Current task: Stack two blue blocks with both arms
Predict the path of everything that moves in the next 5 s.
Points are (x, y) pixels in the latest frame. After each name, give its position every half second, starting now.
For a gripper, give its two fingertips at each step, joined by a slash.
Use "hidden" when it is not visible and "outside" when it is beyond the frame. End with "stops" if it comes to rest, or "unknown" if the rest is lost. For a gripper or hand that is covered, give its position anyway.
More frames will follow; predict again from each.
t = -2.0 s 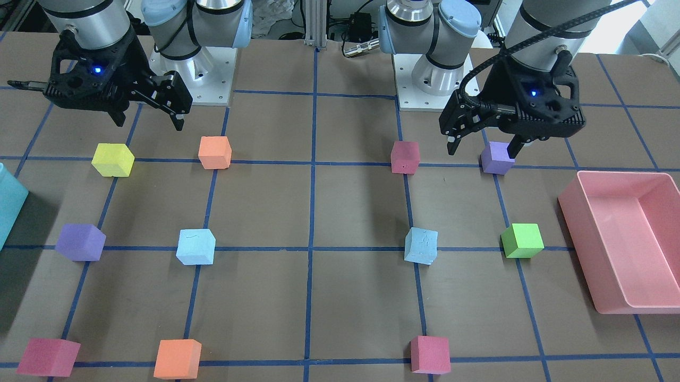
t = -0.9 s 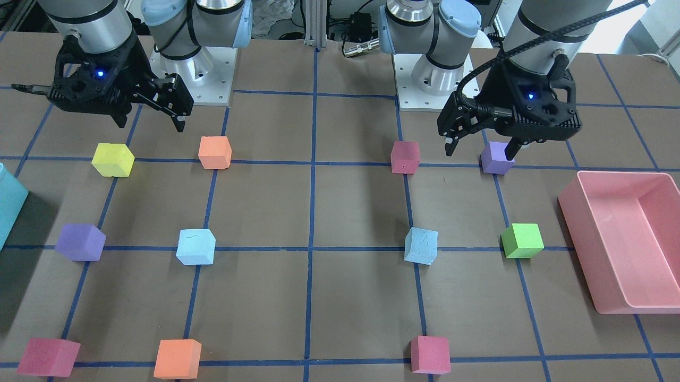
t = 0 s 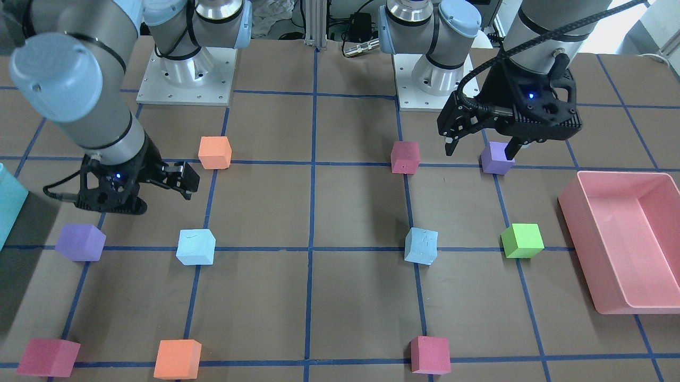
light blue block: (195, 247) (195, 247) (195, 247) (199, 245) (223, 230) (246, 214) (275, 196) (305, 178) stops
robot's left gripper: (504, 156)/(450, 152) (505, 156)/(450, 152) (505, 155)/(450, 151) (503, 155)/(448, 151) (502, 156)/(447, 152) (487, 177)/(437, 173) (468, 209)/(423, 206) (460, 222)/(418, 219) (454, 231)/(413, 228) (448, 238)/(409, 235) (443, 242)/(405, 237)
robot's right gripper: (189, 205)/(141, 202) (200, 249)/(156, 247) (212, 247)/(172, 245) (214, 245)/(177, 244) (217, 240)/(193, 238) (280, 191)/(257, 189) (308, 170)/(287, 169) (315, 171)/(296, 171) (319, 167)/(300, 167) (321, 168)/(287, 170) (319, 172)/(282, 173)

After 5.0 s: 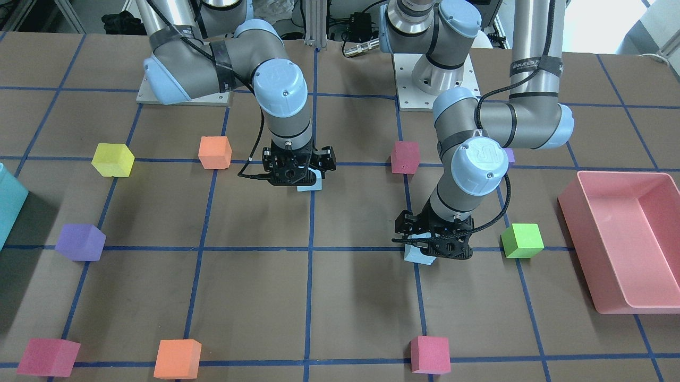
light blue block: (421, 246) (418, 245) (415, 245) (397, 231) (359, 200) (321, 169) (312, 164) stops
robot's left gripper: (443, 242)/(405, 237) (440, 248)/(404, 244) (431, 251)/(406, 247) (405, 238)/(381, 236) (345, 191)/(320, 190) (328, 168)/(305, 169) (323, 167)/(301, 169) (321, 166)/(299, 168) (321, 166)/(300, 168) (325, 164)/(292, 167) (336, 164)/(297, 165)
robot's right gripper: (319, 172)/(282, 173) (283, 173)/(239, 172) (215, 158)/(163, 159) (186, 138)/(131, 135) (190, 132)/(135, 130) (187, 133)/(133, 131) (182, 126)/(128, 122) (173, 120)/(119, 116) (174, 114)/(120, 109) stops

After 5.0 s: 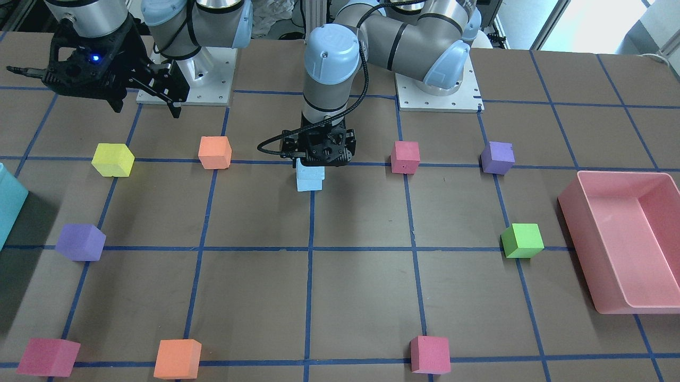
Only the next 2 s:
robot's left gripper: (336, 164)/(297, 165) (414, 156)/(370, 150) (505, 134)/(453, 129) (505, 136)/(450, 132) (512, 140)/(457, 136)

